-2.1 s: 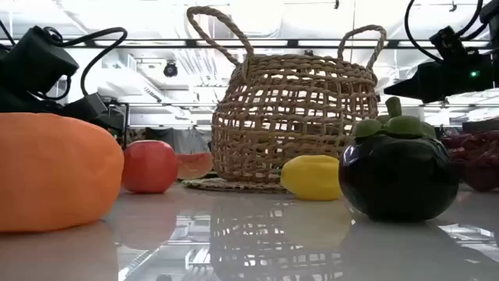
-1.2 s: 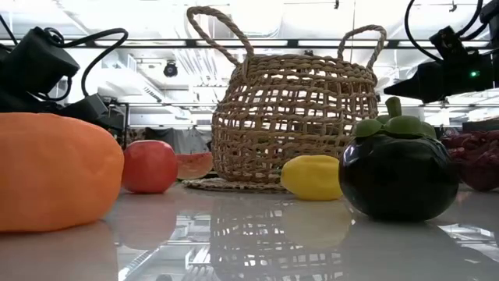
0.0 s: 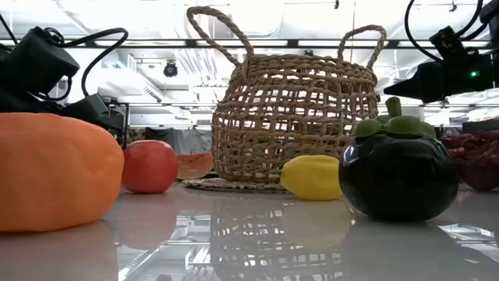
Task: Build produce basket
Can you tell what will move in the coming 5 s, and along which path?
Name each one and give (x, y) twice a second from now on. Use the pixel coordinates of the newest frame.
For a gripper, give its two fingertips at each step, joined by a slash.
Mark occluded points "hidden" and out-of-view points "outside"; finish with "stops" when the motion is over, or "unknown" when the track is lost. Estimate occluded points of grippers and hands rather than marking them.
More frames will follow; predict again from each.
robot's left gripper: (121, 179)/(119, 181) (120, 179)/(119, 181) (121, 179)/(119, 181) (137, 120)/(137, 121) (133, 68)/(133, 67) (133, 68)/(133, 67) (134, 55)/(134, 53) (124, 12)/(123, 9) (123, 17)/(122, 14) outside outside
robot's right gripper: (384, 109)/(385, 109) (384, 109)/(385, 109) (384, 109)/(385, 109) (384, 109)/(385, 109) (384, 109)/(385, 109) (384, 109)/(385, 109) (384, 109)/(384, 108) (381, 97)/(383, 98) (379, 58)/(380, 60) (385, 10)/(384, 13) outside

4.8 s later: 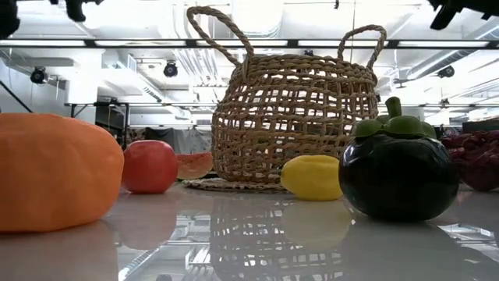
watermelon slice: (187, 165) (187, 165) (187, 165) (187, 165) (187, 165) (187, 165) (187, 165) (188, 165) (184, 125) (206, 50) (260, 14)
robot's left gripper: outside outside (198, 21)/(198, 21) (191, 85)/(191, 85) (184, 135)/(185, 135) (184, 145)/(185, 147) (186, 159)/(187, 161) (185, 165)/(185, 166) (181, 135)/(181, 135) (201, 44)/(202, 45) outside
robot's right gripper: outside outside outside outside outside outside/(385, 1) stops

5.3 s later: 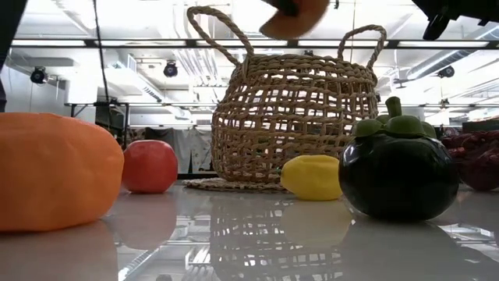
watermelon slice: (297, 16) (303, 80) (305, 139) (307, 154) stops
robot's left gripper: (296, 12)/(296, 12) (308, 79)/(308, 79) (299, 93)/(299, 97) (297, 71)/(298, 75) outside outside outside outside stops
robot's right gripper: (384, 5)/(383, 8) (383, 9)/(382, 12) (383, 9)/(382, 12) (382, 12)/(381, 15) outside outside outside outside outside outside outside

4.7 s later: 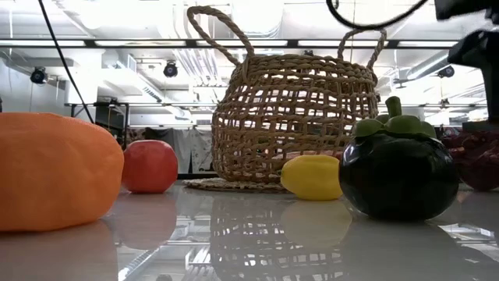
dark red grape bunch: (479, 159) (479, 159) (480, 154) (417, 73) (306, 3) (320, 28) (306, 60) (293, 92) (286, 107) (278, 116) (264, 131)
robot's right gripper: outside outside outside outside outside outside (286, 2)/(286, 2) (263, 52)/(263, 52) (258, 72)/(260, 72) (259, 75)/(262, 76) (258, 68)/(268, 73)

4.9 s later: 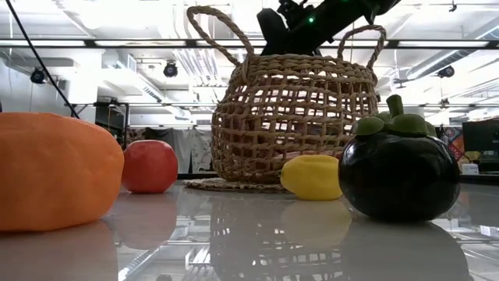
round red fruit: (149, 166) (149, 166) (149, 166) (149, 166) (149, 166) (149, 166) (149, 166) (150, 166) (153, 166) (167, 124) (204, 27)
robot's left gripper: outside outside outside (202, 14)/(204, 7) (145, 52)/(143, 45) (126, 94)/(121, 83) (140, 131)/(121, 127) (151, 144)/(135, 146) (146, 154)/(133, 157) (149, 130)/(137, 127) (191, 21)/(181, 0)
robot's right gripper: (256, 71)/(266, 76) (277, 35)/(285, 43) outside outside outside outside/(353, 3) outside/(353, 6) outside/(353, 6) outside/(353, 6) outside/(353, 6) outside/(366, 10)

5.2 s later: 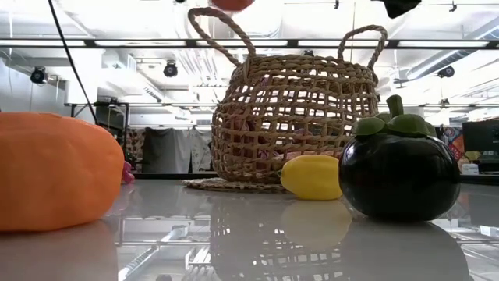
round red fruit: (232, 1) hidden (320, 28) (330, 90) (329, 111) (328, 132) (327, 137) stops
robot's left gripper: outside outside (306, 31)/(314, 25) (313, 91)/(321, 90) (315, 111)/(325, 111) (316, 105)/(328, 105) (314, 30)/(322, 24) outside outside outside outside
robot's right gripper: outside/(371, 1) outside outside outside outside outside outside outside outside (340, 63)/(350, 66) (359, 87)/(370, 90)

